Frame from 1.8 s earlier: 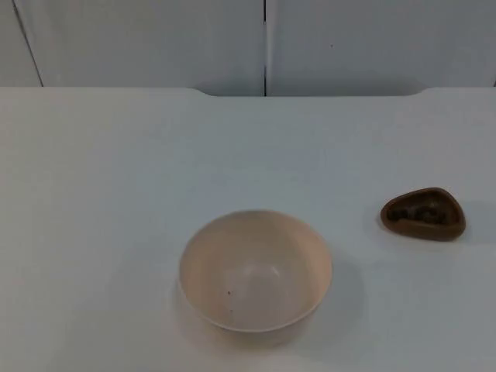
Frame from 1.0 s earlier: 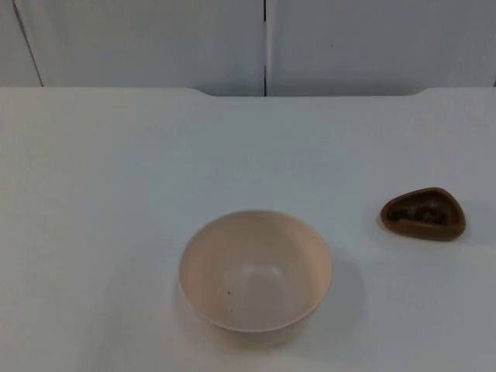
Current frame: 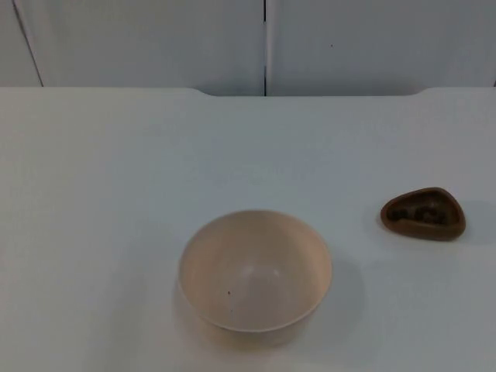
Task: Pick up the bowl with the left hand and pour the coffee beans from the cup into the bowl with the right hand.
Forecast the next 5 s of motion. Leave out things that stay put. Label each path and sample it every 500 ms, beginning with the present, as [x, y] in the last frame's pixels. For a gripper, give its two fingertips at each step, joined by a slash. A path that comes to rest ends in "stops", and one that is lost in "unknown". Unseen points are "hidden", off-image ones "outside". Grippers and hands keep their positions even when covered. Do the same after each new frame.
robot's left gripper: outside outside outside outside outside/[25, 63] [48, 173]/[135, 178] [91, 173]/[177, 172] [92, 209]/[178, 204] [118, 228]/[203, 223] [126, 248]/[207, 243] [127, 266]/[205, 265]

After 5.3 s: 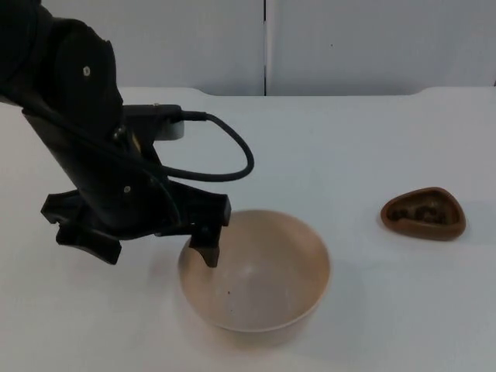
pale pink bowl: [256, 271] [256, 271] [252, 270] [236, 264] [231, 239] [211, 217] [205, 210] [204, 216] [204, 221] stops
robot's left gripper: [128, 258]/[205, 259] [129, 262]/[205, 264] [148, 262]/[190, 262] [172, 263]/[173, 263] [167, 222]/[169, 222] [142, 193]/[144, 193] [129, 186]/[131, 187] [134, 193]/[136, 194] [139, 184]/[140, 184] [142, 182]/[143, 182] [144, 184]/[145, 184]

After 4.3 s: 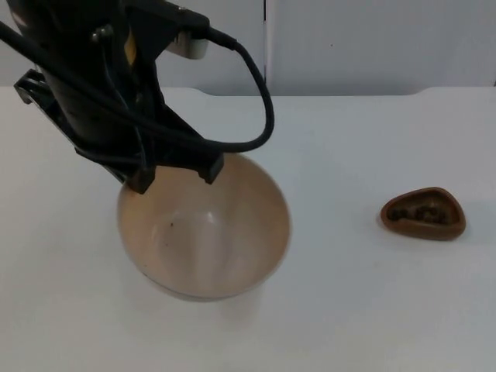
pale pink bowl: [204, 225] [207, 222] [210, 220] [211, 218] [211, 218] [211, 218] [212, 218] [212, 218] [212, 218] [214, 215] [215, 215]
robot's right gripper: outside outside outside outside outside outside [491, 101]/outside [461, 135]/outside [436, 178]/outside [424, 183]/[489, 179] [428, 204]/[491, 201]

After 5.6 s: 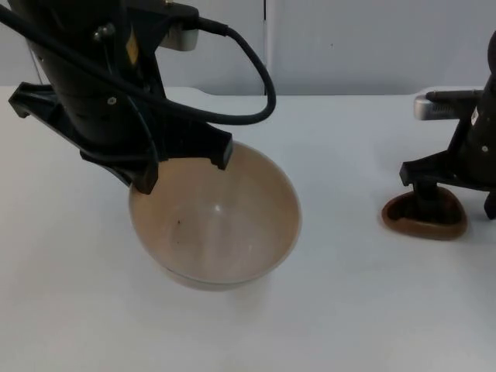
small brown cup: [425, 214] [436, 217] [429, 220] [422, 223] [420, 219] [411, 206] [423, 154] [457, 93] [441, 77] [385, 96] [360, 104]
coffee beans: [423, 214] [432, 215] [425, 218] [419, 220] [417, 217] [408, 207] [419, 156] [449, 96] [429, 82] [368, 102] [341, 111]
robot's right gripper: [425, 219]/[478, 217] [438, 217]/[465, 216] [441, 228]/[476, 228] [431, 230]/[470, 233] [431, 221]/[453, 223] [431, 200]/[441, 201] [443, 151]/[454, 150] [487, 82]/outside [458, 70]/[469, 67] [378, 93]/[389, 88] [374, 95]/[385, 90]

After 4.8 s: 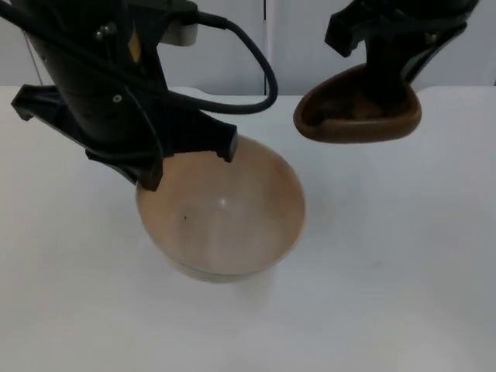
pale pink bowl: [221, 208] [205, 201] [197, 216] stops
small brown cup: [359, 105] [362, 102] [334, 96] [310, 87] [287, 77] [274, 62] [277, 43] [282, 32] [286, 24] [289, 17] [286, 23]
coffee beans: [340, 112] [341, 110] [315, 106] [291, 98] [269, 89] [257, 76] [260, 60] [263, 52] [266, 47] [269, 41] [267, 48]
robot's left gripper: [152, 180]/[154, 180] [132, 186]/[134, 186] [122, 205]/[124, 205] [123, 205]/[124, 205] stops
robot's right gripper: [374, 95]/[384, 90] [376, 93]/[387, 88] [351, 84]/[363, 76] [319, 42]/[331, 31] [302, 53]/[313, 41] [286, 24]/[296, 10] outside outside outside outside outside

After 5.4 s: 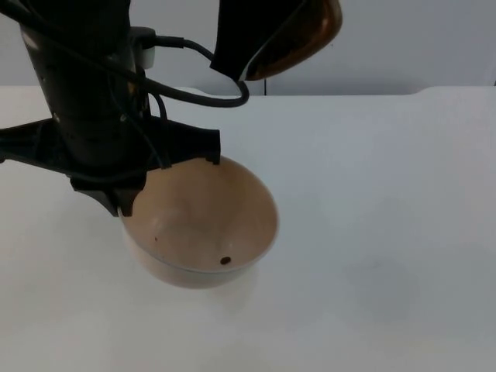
pale pink bowl: [200, 219] [200, 219] [210, 214] [220, 209] [221, 208] [220, 208] [221, 209] [219, 210] [219, 210] [218, 211] [216, 213]
small brown cup: [283, 28] [284, 21] [286, 11] [288, 2] [291, 0] [292, 1] [292, 6] [306, 20] [341, 24] [353, 23] [365, 22]
coffee beans: [265, 54] [266, 46] [264, 33] [263, 20] [242, 133] [222, 250] [221, 250] [222, 250] [222, 250] [219, 251] [216, 253]
robot's left gripper: [126, 205]/[127, 205] [126, 205]/[127, 205] [134, 202]/[136, 201] [146, 200]/[147, 200] [150, 198]/[151, 198] [148, 200]/[149, 200] [147, 201]/[148, 201] [146, 201]/[147, 201] [146, 201]/[147, 201] [147, 201]/[148, 201] [142, 200]/[143, 200]
robot's right gripper: outside outside outside outside outside outside outside outside outside [367, 20]/[378, 14] [385, 15]/[396, 12]

